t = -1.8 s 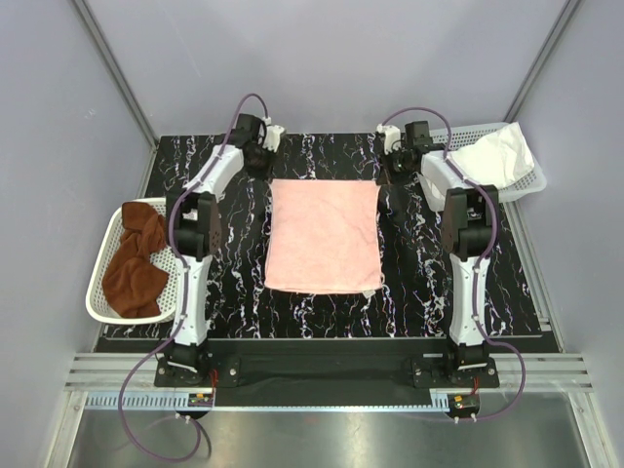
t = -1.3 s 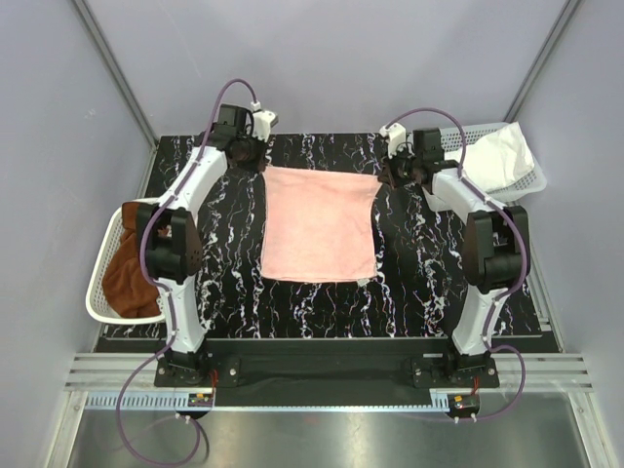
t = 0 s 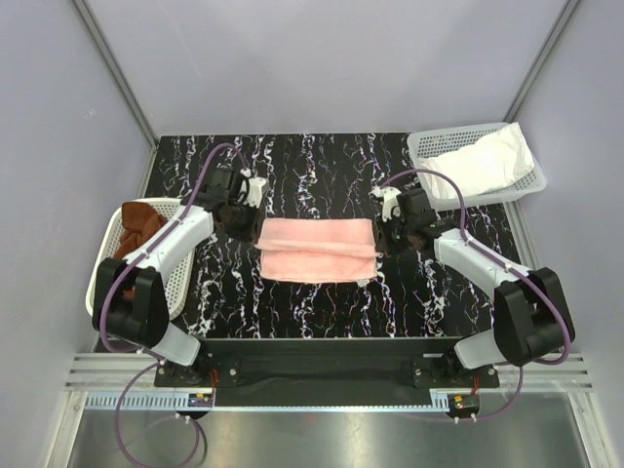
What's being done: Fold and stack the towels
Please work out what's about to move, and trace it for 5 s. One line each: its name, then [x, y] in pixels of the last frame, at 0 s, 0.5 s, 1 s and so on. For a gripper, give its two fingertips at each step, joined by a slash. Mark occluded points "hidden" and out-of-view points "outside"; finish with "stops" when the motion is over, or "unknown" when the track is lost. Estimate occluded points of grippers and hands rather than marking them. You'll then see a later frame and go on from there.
robot's left gripper: [257, 241]/[257, 241] [256, 258]/[256, 258] [245, 258]/[259, 260] [255, 269]/[269, 268] [259, 268]/[270, 266] [259, 274]/[267, 273] [263, 274]/[263, 274] [261, 262]/[261, 262] [258, 266]/[261, 266] [257, 272]/[263, 272] [256, 275]/[261, 274]
robot's right gripper: [377, 249]/[377, 249] [379, 256]/[379, 256] [371, 265]/[379, 264] [371, 260]/[382, 263] [370, 269]/[381, 274] [371, 270]/[380, 275] [378, 273]/[378, 273] [378, 265]/[378, 265] [376, 266]/[376, 266] stops

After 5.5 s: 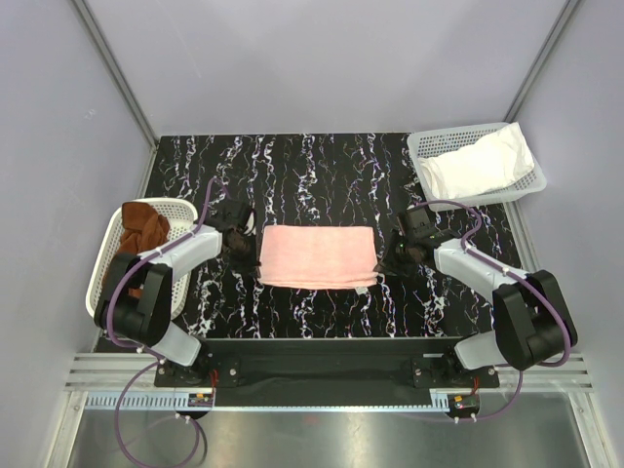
pink towel: [318, 257] [318, 259] [318, 266] [318, 266] [316, 263] [315, 260] [316, 260] [316, 260] [328, 251] [369, 223] [410, 197]
robot's left gripper: [258, 274]/[258, 274] [255, 264]/[255, 264] [253, 284]/[253, 284] [253, 250]/[264, 249] [266, 248]/[275, 247] [260, 243]/[271, 242] [264, 270]/[274, 267] [263, 270]/[273, 267] [252, 240]/[263, 238] [239, 225]/[251, 224] [240, 228]/[252, 228]
robot's right gripper: [376, 270]/[376, 270] [376, 270]/[376, 270] [378, 289]/[378, 289] [372, 255]/[373, 256] [368, 242]/[371, 243] [362, 237]/[378, 243] [361, 262]/[374, 267] [365, 266]/[365, 266] [369, 243]/[369, 243] [406, 204]/[406, 204] [451, 163]/[451, 163]

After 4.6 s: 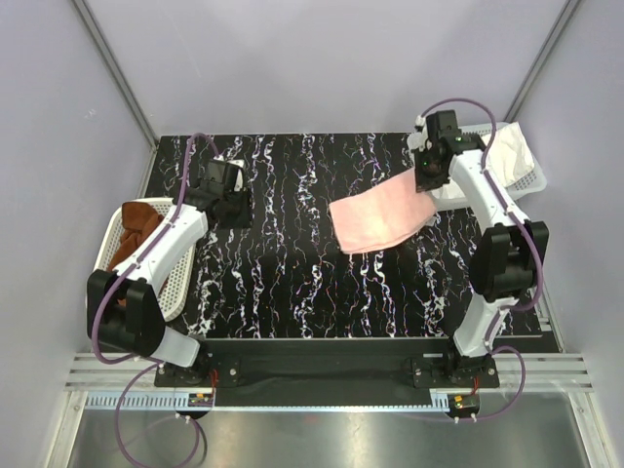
pink towel: [382, 214] [419, 190] [456, 166] [471, 163] [476, 164] stops
brown towel: [137, 262] [137, 262] [137, 262] [137, 262] [137, 262] [137, 262] [137, 262] [146, 262] [152, 262] [153, 255] [172, 189]
robot's left gripper: [239, 225]/[252, 224] [243, 229]/[255, 229] [248, 232]/[260, 232] [252, 233]/[264, 233] [224, 211]/[252, 208] [160, 209]/[192, 196] [138, 265]/[152, 255] [178, 178]/[178, 178] [153, 207]/[168, 200] [151, 245]/[163, 240] [166, 166]/[166, 165]
robot's right gripper: [420, 190]/[420, 190] [468, 153]/[468, 153] [508, 140]/[508, 140] [507, 142]/[515, 142] [478, 127]/[509, 132] [352, 167]/[376, 174] [339, 187]/[362, 193] [347, 179]/[370, 184] [351, 185]/[376, 190] stops

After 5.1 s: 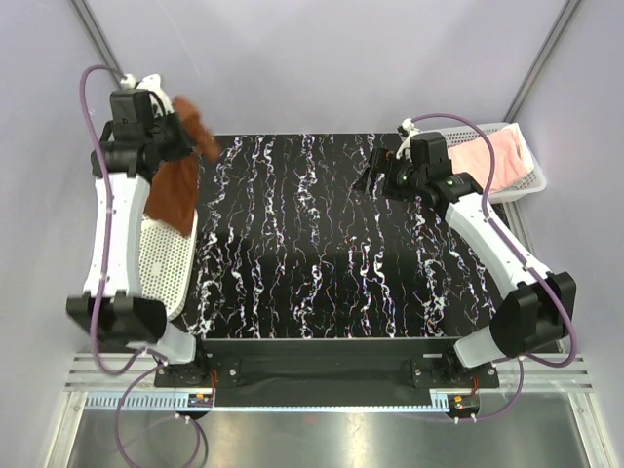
brown towel: [176, 174] [292, 234] [288, 250] [287, 251] [287, 251] [291, 254] [299, 261] stops
robot's left gripper: [191, 144]/[191, 144] [291, 269]/[296, 268] [256, 223]/[272, 218] [211, 222]/[227, 218] [215, 220]/[227, 217] [240, 218]/[240, 218] [274, 219]/[274, 219] [262, 205]/[273, 206] [265, 203]/[275, 206] [273, 209]/[273, 209] [276, 211]/[276, 211]
robot's right gripper: [356, 187]/[382, 192] [374, 198]/[404, 202] [345, 189]/[358, 191] [321, 176]/[328, 177] [299, 184]/[306, 185] [311, 191]/[311, 191] [352, 231]/[353, 231] [349, 228]/[360, 230] [354, 221]/[362, 222] [355, 221]/[362, 223] [357, 227]/[362, 228]

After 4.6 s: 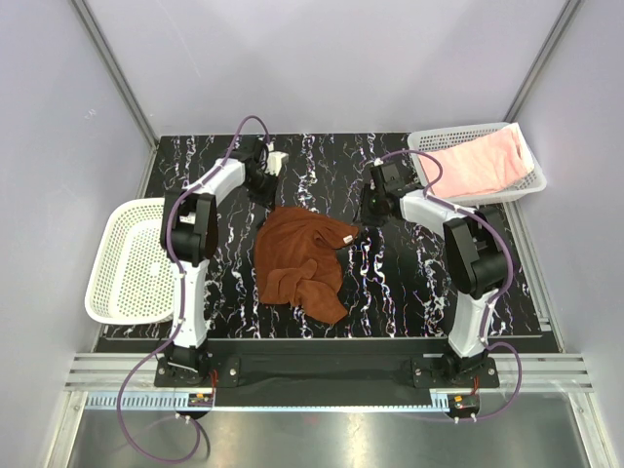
brown towel: [300, 261] [300, 261] [300, 262] [304, 255] [324, 212] [358, 232] [357, 253] [344, 250] [332, 227] [324, 201] [325, 218]
robot's left gripper: [274, 209]/[274, 209] [276, 210]/[276, 210] [274, 215]/[274, 215] [278, 214]/[278, 214] [266, 150]/[266, 150] [278, 193]/[278, 193] [255, 184]/[255, 184] [274, 146]/[274, 146] [258, 122]/[258, 122] [265, 135]/[265, 135] [268, 170]/[268, 170]
robot's right gripper: [355, 222]/[362, 223] [357, 227]/[362, 228] [354, 226]/[359, 227] [358, 226]/[358, 226] [391, 153]/[391, 153] [442, 190]/[442, 190] [464, 186]/[464, 186] [423, 130]/[423, 130] [372, 112]/[372, 112] [367, 121]/[367, 121] [374, 157]/[374, 157]

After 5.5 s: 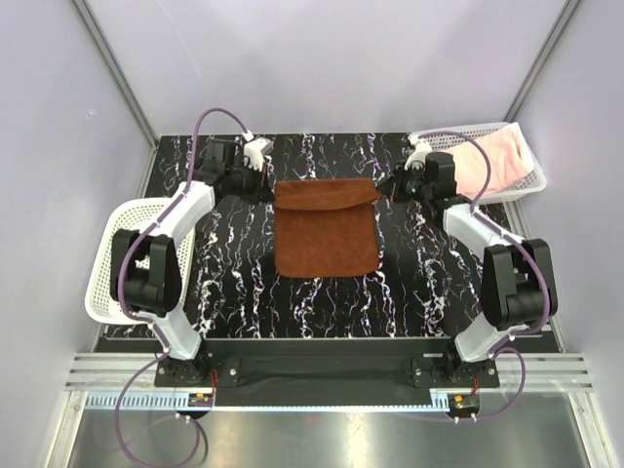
robot's left gripper: [274, 199]/[274, 199] [276, 219]/[276, 219] [277, 246]/[277, 246] [268, 264]/[279, 266] [279, 254]/[289, 255] [276, 271]/[285, 272] [270, 267]/[280, 267] [263, 264]/[274, 264] [278, 270]/[286, 269] [273, 279]/[280, 278] [270, 275]/[277, 274]
robot's right gripper: [378, 188]/[378, 188] [380, 210]/[380, 210] [379, 238]/[379, 238] [378, 259]/[384, 261] [372, 228]/[378, 230] [378, 265]/[382, 266] [380, 263]/[386, 265] [384, 272]/[388, 273] [369, 263]/[369, 263] [372, 279]/[372, 279] [376, 273]/[376, 273]

